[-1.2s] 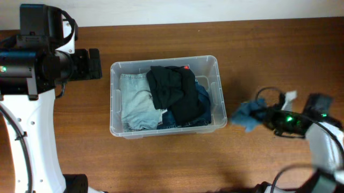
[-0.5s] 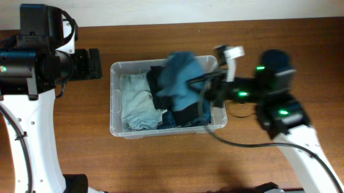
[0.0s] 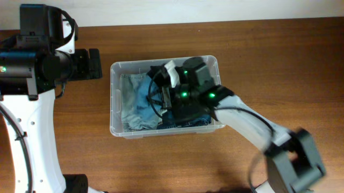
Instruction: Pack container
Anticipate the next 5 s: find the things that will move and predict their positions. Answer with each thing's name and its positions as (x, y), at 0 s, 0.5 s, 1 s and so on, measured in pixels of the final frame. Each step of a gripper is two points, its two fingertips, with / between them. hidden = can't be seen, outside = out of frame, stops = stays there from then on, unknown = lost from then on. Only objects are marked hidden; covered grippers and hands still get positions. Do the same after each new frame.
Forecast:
blue cloth: (149, 99) (157, 103) (160, 104) stops
robot's right gripper: (149, 99)/(149, 99) (164, 107)/(175, 106) (166, 85)/(166, 85) (152, 110)/(152, 109) (146, 102)/(166, 91) (186, 95)/(214, 77) (249, 89)/(287, 84) (243, 118)/(272, 116) (236, 127)/(263, 126) stops

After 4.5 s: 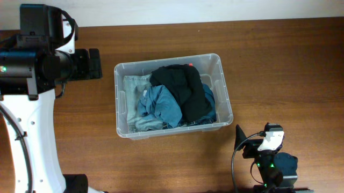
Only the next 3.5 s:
robot's left gripper: (60, 67)/(98, 64) (60, 67)/(98, 64) (62, 55)/(100, 58) (77, 112)/(111, 116) (94, 124)/(123, 129) (96, 126)/(125, 131) stops

